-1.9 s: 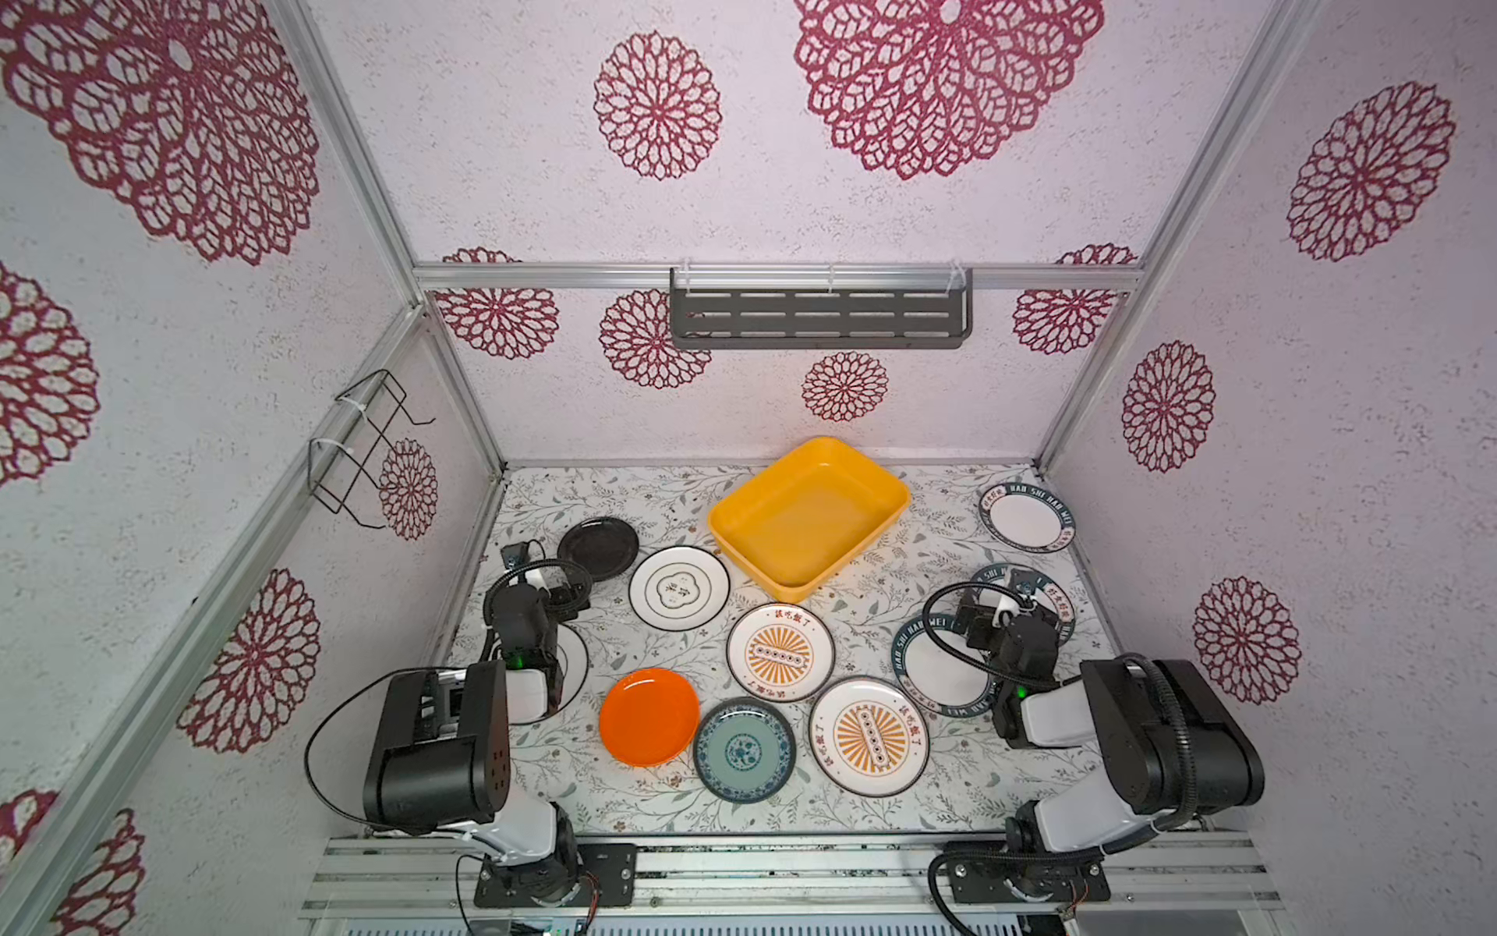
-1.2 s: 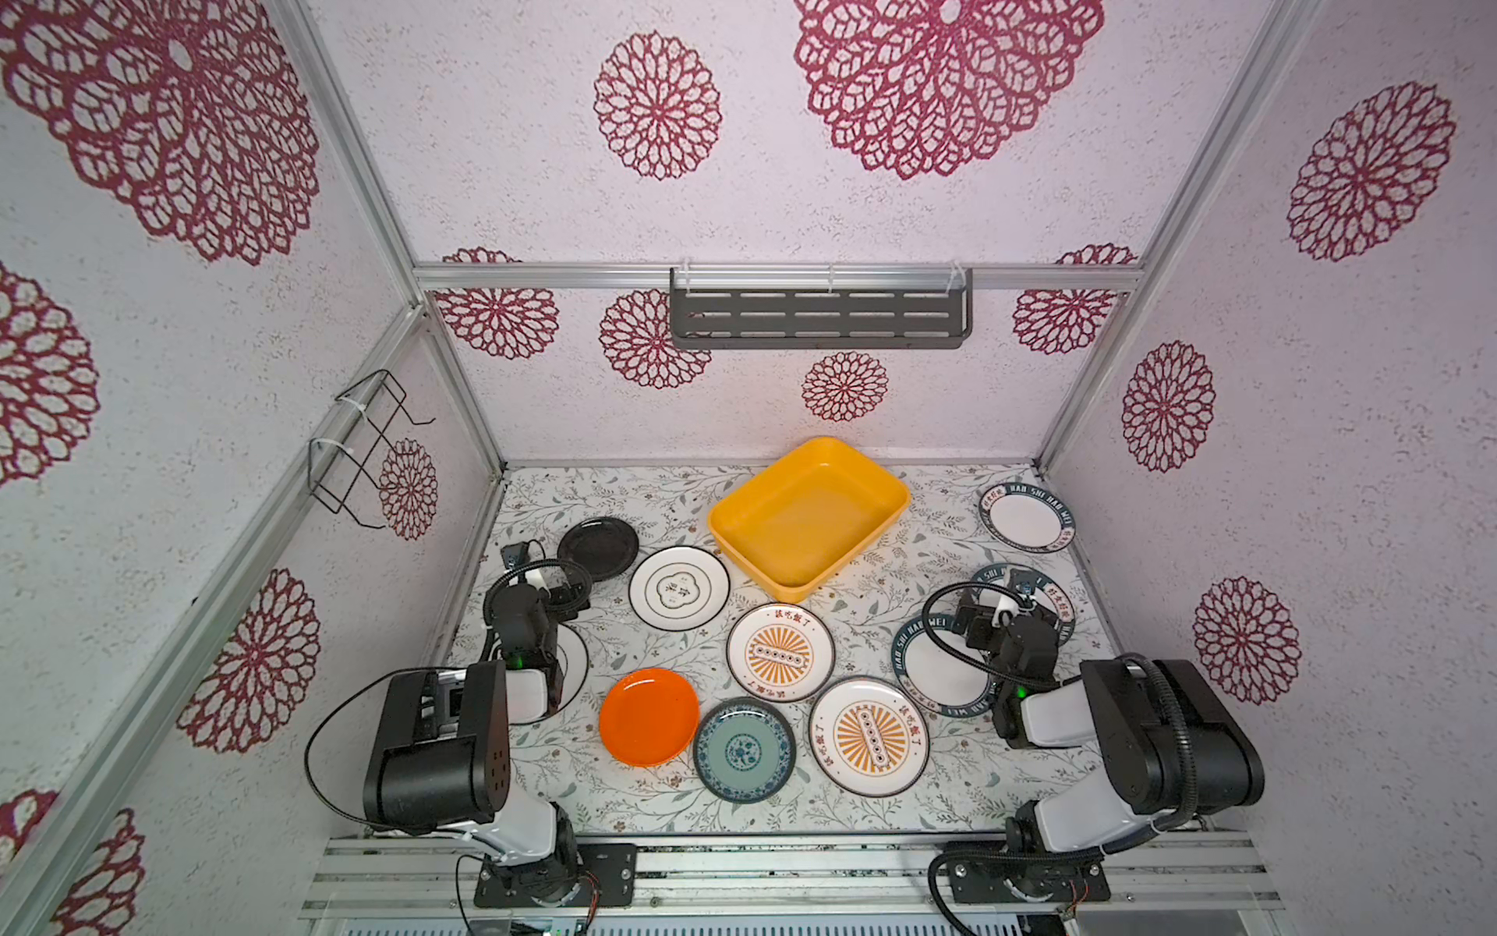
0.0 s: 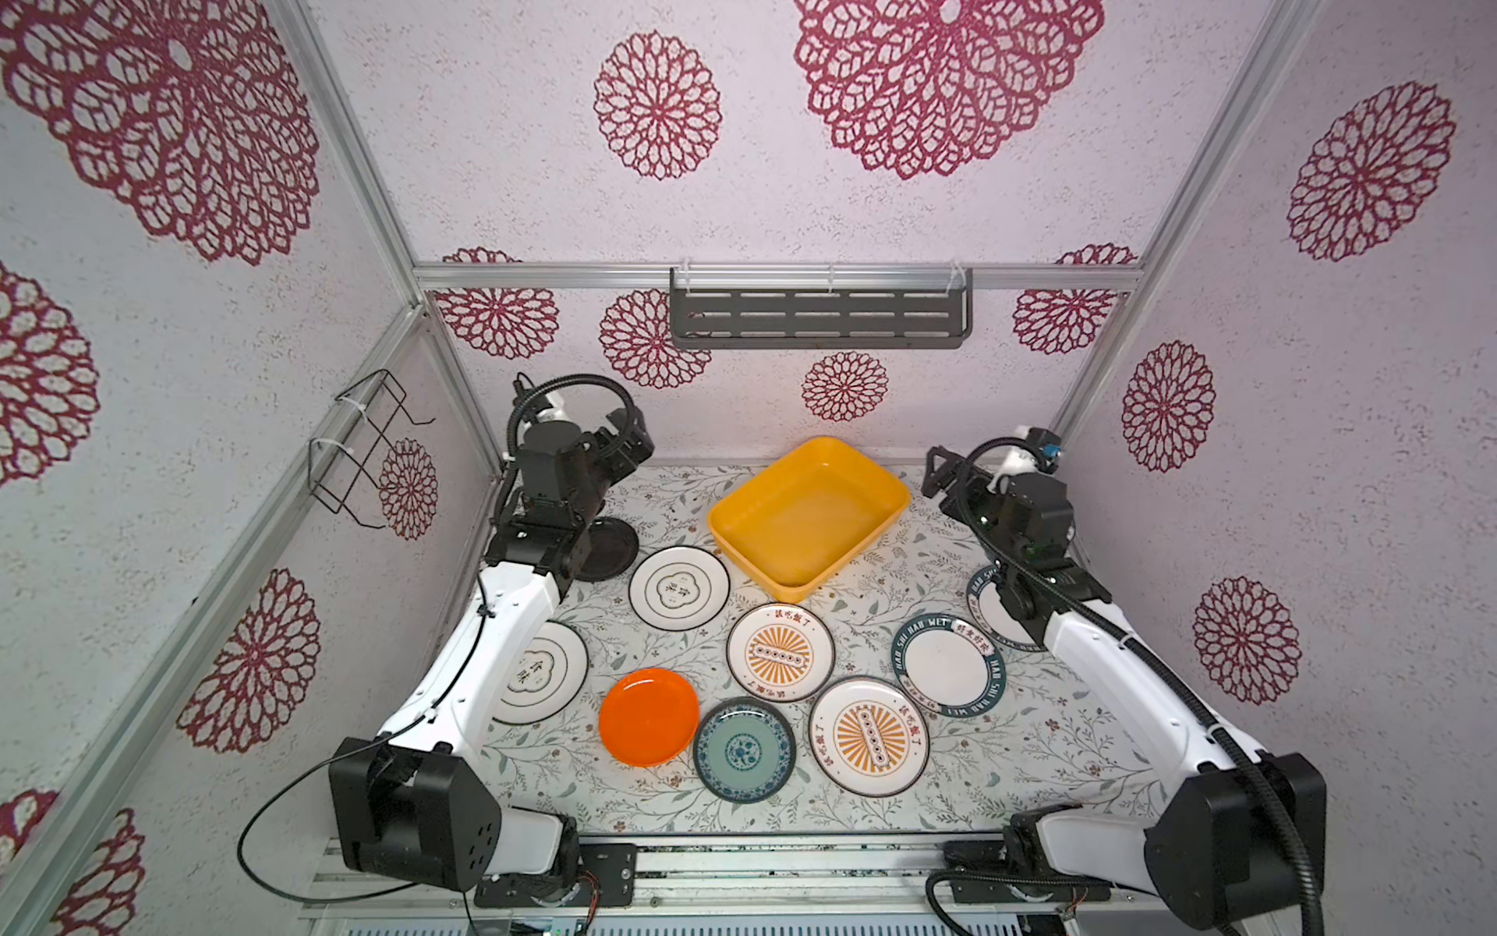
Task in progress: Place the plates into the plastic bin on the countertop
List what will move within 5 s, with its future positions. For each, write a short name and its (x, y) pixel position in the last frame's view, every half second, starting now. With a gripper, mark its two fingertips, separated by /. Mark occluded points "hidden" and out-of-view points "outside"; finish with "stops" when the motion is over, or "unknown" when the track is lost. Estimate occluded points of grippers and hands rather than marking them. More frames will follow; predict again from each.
white plate with thin dark rim: (678, 587) (678, 587) (678, 587) (678, 587) (678, 587) (680, 584) (668, 560) (675, 493) (734, 474) (754, 469) (763, 479)
robot's left gripper: (594, 446)/(640, 413) (650, 466)/(679, 428) (618, 542)/(650, 501) (624, 620)/(655, 581) (636, 623)/(653, 598) (645, 613)/(647, 609) (633, 594)/(635, 592) (629, 520)/(631, 518) (699, 494)/(701, 492) (714, 491)/(715, 489) (706, 500)/(727, 471)
robot's right gripper: (929, 452)/(976, 478) (842, 450)/(876, 469) (827, 446)/(868, 463) (812, 457)/(855, 472) (817, 464)/(862, 481) (823, 461)/(868, 479) (828, 463)/(873, 482) (798, 453)/(832, 470) (784, 465)/(804, 476) (797, 475)/(803, 479) (805, 483)/(807, 485)

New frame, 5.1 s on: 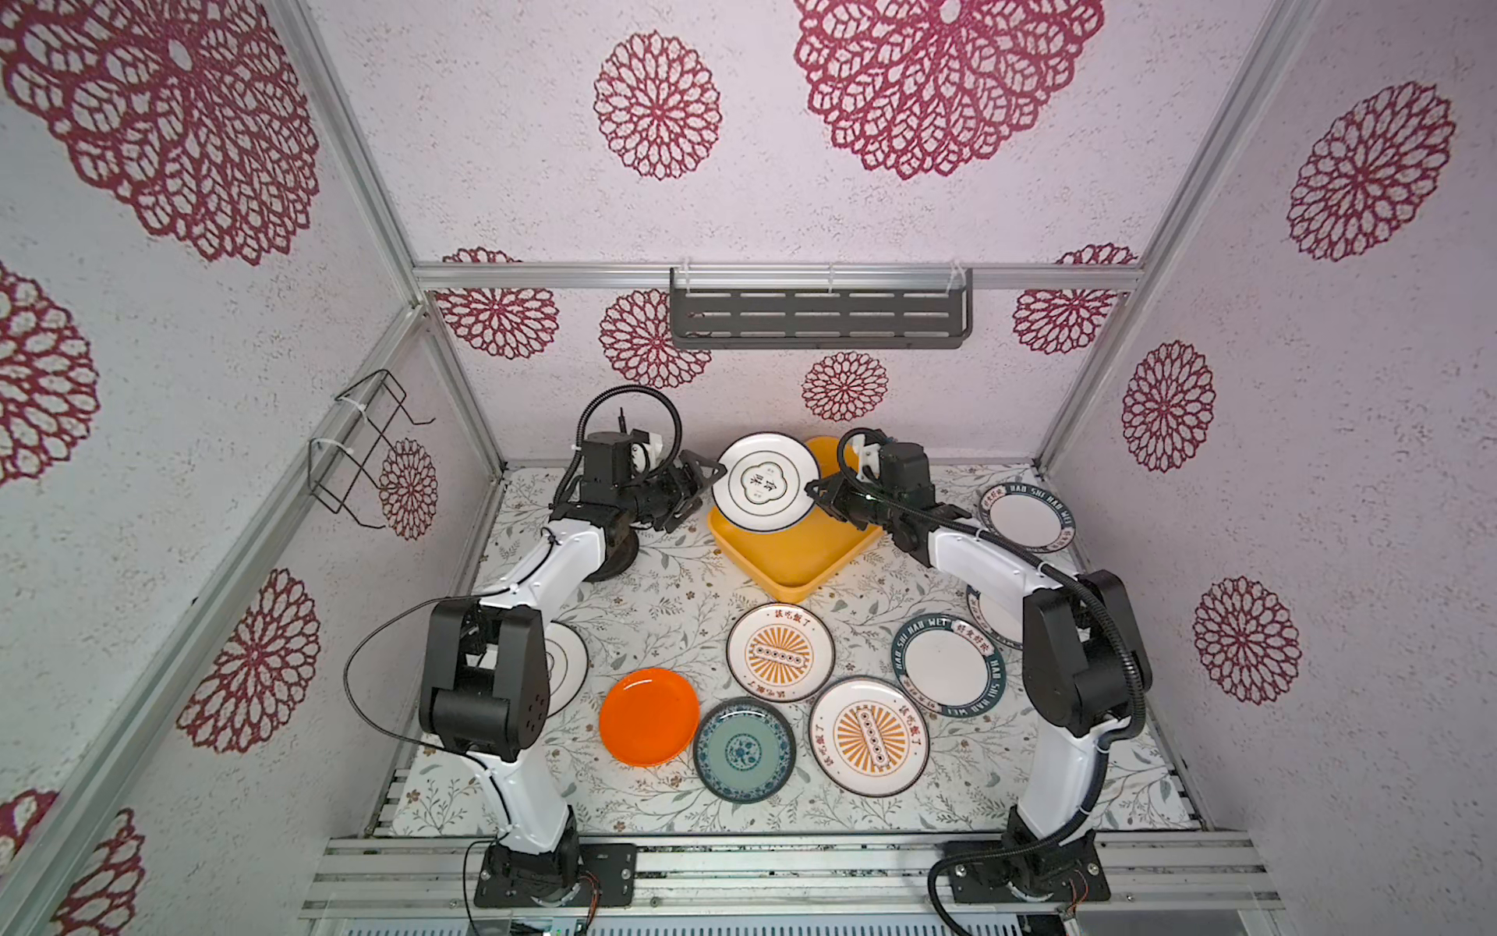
white plate with thin dark rim: (765, 482) (809, 498) (800, 517) stops
white plate with thin dark rim: (536, 672) (536, 672) (536, 672) (536, 672) (536, 672) (536, 672) (536, 672) (536, 672) (536, 656) (531, 648) (538, 569)
robot's left gripper: (700, 500)/(724, 469) (650, 478)/(688, 450) (623, 503)/(664, 472) (611, 505)/(653, 475) (593, 524)/(633, 489) (535, 606)/(566, 556) (502, 719)/(509, 657) (514, 730)/(513, 676) (515, 707)/(515, 690) (514, 692)/(514, 688) (513, 612)/(513, 609)
robot's right gripper: (809, 485)/(811, 487) (846, 495)/(848, 496) (837, 506)/(839, 507) (836, 505)/(841, 507) (833, 501)/(854, 508) (819, 453)/(855, 459) (775, 436)/(817, 439) stops

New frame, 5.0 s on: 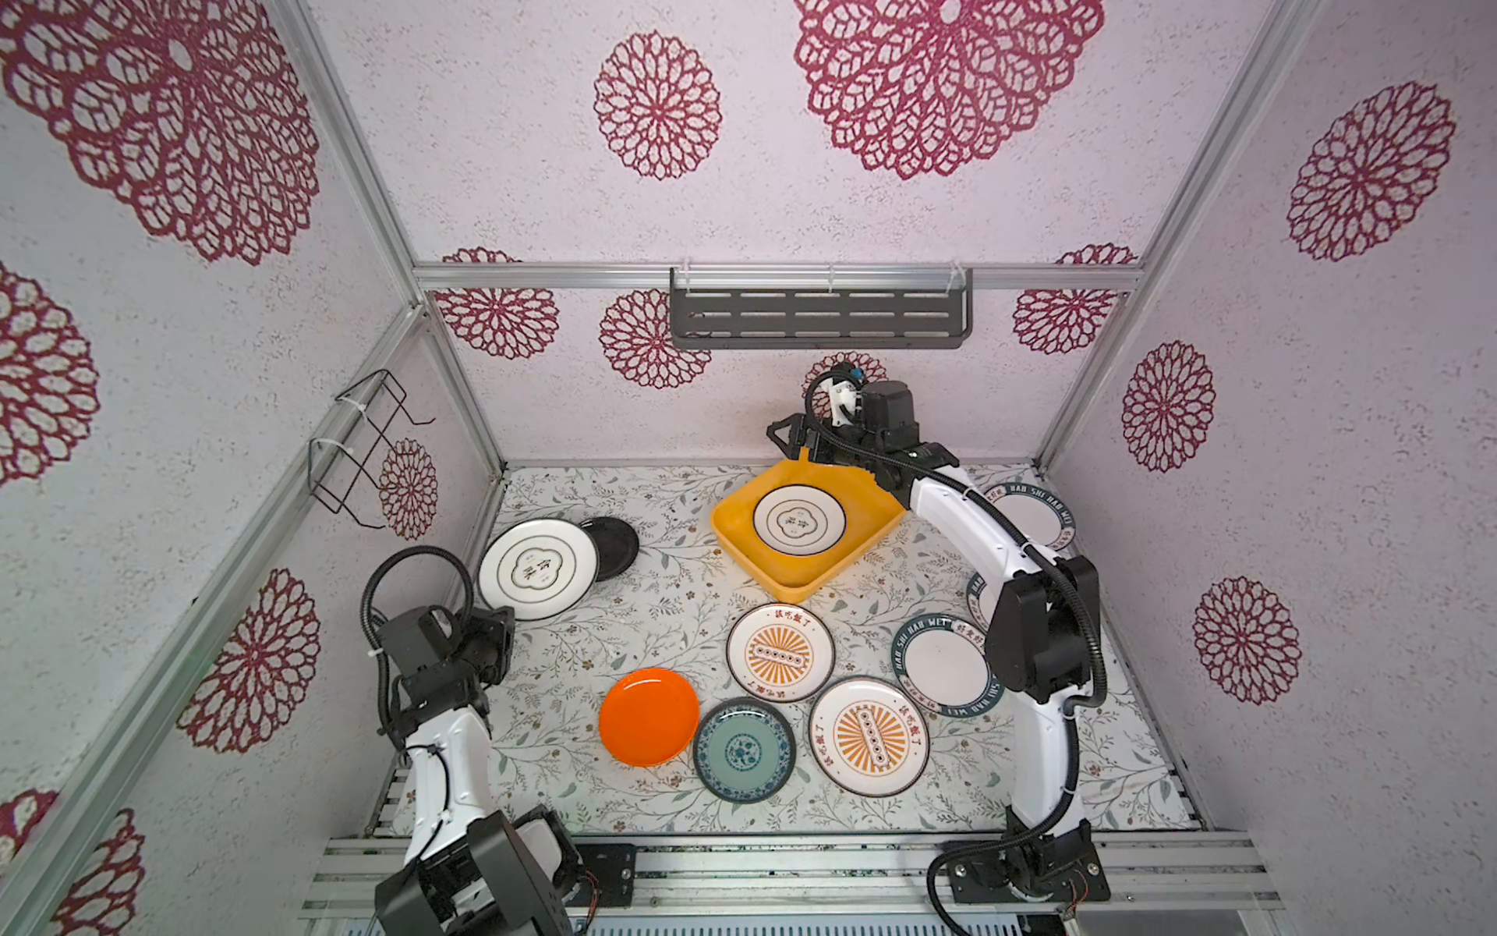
white plate with thin dark rim: (538, 569) (632, 489) (699, 465) (743, 460) (749, 468) (765, 483) (783, 496) (800, 505) stops
robot's left gripper: (513, 612)/(513, 609) (593, 519)/(595, 516) (660, 480)/(662, 477) (698, 476)/(699, 474) (701, 481)/(702, 478) (669, 493)/(694, 457) (660, 487)/(690, 450) (640, 486)/(676, 453) (621, 493)/(655, 456) (598, 519)/(636, 479) (558, 548)/(591, 502)
robot's right gripper: (771, 429)/(810, 434) (789, 409)/(822, 421) (778, 423)/(807, 438) (775, 442)/(792, 455) (787, 463)/(789, 465) (800, 484)/(802, 485) (844, 485)/(846, 486) (834, 499)/(836, 500) (829, 501)/(839, 507) (827, 502)/(851, 513) (824, 488)/(856, 499)

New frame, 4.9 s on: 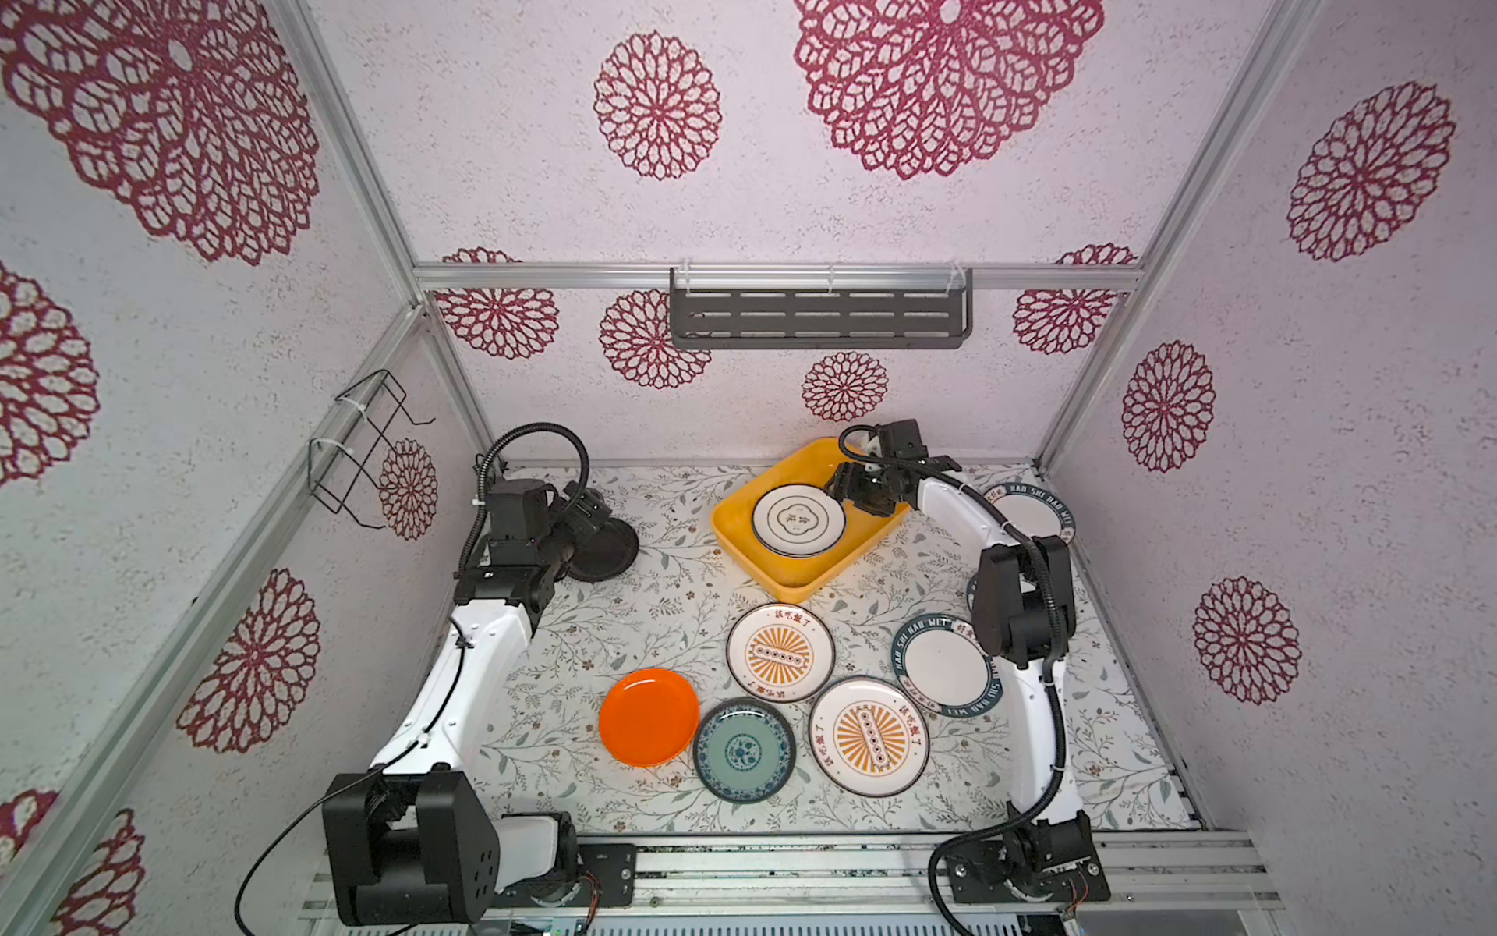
white plate with orange sunburst: (779, 653) (779, 653) (779, 653) (779, 653) (779, 653) (780, 653) (786, 650) (775, 640) (756, 613) (743, 518) (753, 478)
robot's left gripper: (563, 540)/(597, 495) (565, 587)/(593, 539) (646, 559)/(684, 530) (699, 615)/(738, 601) (718, 637)/(751, 625) (739, 634)/(759, 628) (742, 633)/(746, 632) (733, 625)/(734, 625) (712, 586)/(715, 586) (696, 495)/(698, 494) (706, 462)/(708, 461)
robot's right gripper: (825, 488)/(856, 499) (813, 473)/(850, 484) (826, 479)/(872, 493) (863, 488)/(912, 508) (877, 493)/(928, 515) (881, 499)/(934, 520) (887, 496)/(941, 518) (883, 485)/(936, 507) (857, 459)/(906, 479) (828, 442)/(867, 458) (805, 456)/(827, 467)

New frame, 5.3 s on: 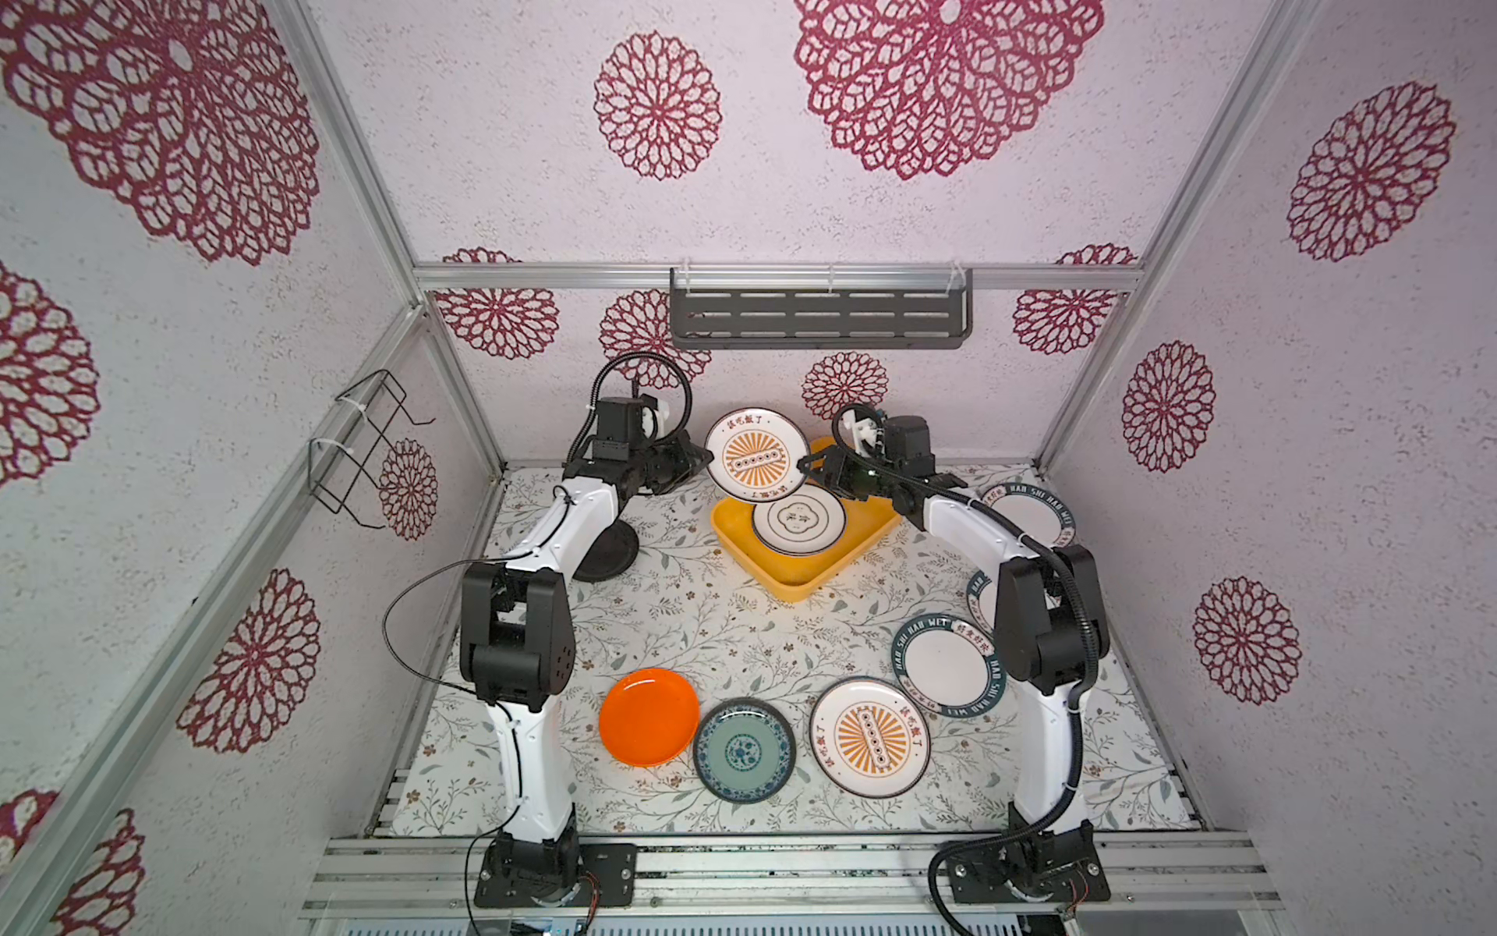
white plate with orange sunburst: (758, 456) (777, 463) (801, 481) (804, 508) (800, 508) stops
robot's left gripper: (712, 458)/(713, 456) (716, 463)/(734, 448) (694, 463)/(728, 438) (701, 448)/(736, 424) (690, 437)/(727, 415) (655, 456)/(691, 428) (623, 512)/(661, 480) (644, 528)/(687, 503) (708, 524)/(755, 512) (772, 516)/(822, 504) (814, 553)/(870, 545)
robot's right gripper: (801, 462)/(815, 470) (808, 457)/(809, 458) (838, 480)/(840, 482) (841, 507)/(843, 508) (835, 503)/(838, 505) (825, 496)/(850, 510) (816, 481)/(852, 497) (826, 505)/(872, 523) (876, 554)/(925, 579) (935, 592)/(981, 627) (958, 637)/(996, 679)

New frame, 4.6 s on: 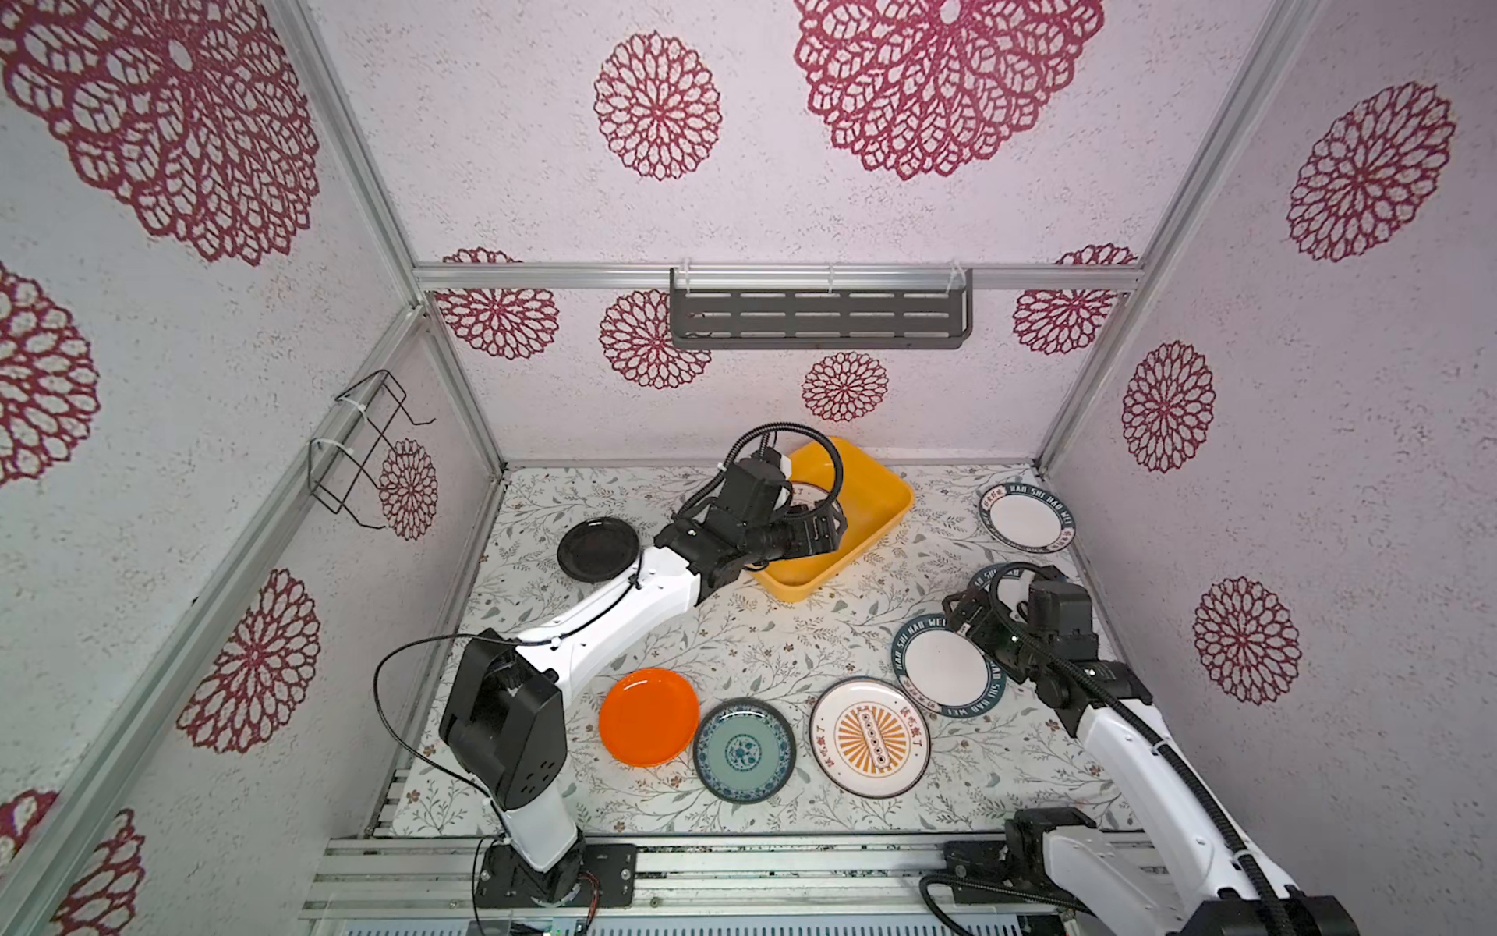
white plate with lettered teal rim: (947, 665) (947, 665) (947, 665) (939, 657) (927, 646) (936, 596) (921, 528) (874, 485) (853, 468) (830, 462) (813, 476)
robot's left gripper: (791, 533)/(843, 522) (814, 552)/(870, 542) (818, 547)/(874, 539) (790, 522)/(841, 508) (782, 539)/(832, 524) (788, 543)/(838, 528) (812, 506)/(853, 490) (796, 482)/(820, 464) (805, 476)/(814, 469) (791, 472)/(792, 470) (768, 492)/(770, 490)
robot's right gripper: (944, 602)/(988, 639) (961, 648)/(997, 690) (963, 681)/(994, 719) (964, 677)/(977, 700) (964, 682)/(965, 684) (976, 635)/(977, 637) (980, 560)/(981, 562) (922, 507)/(923, 509) (896, 487)/(897, 489) (878, 465)/(893, 490) (894, 457)/(914, 491)

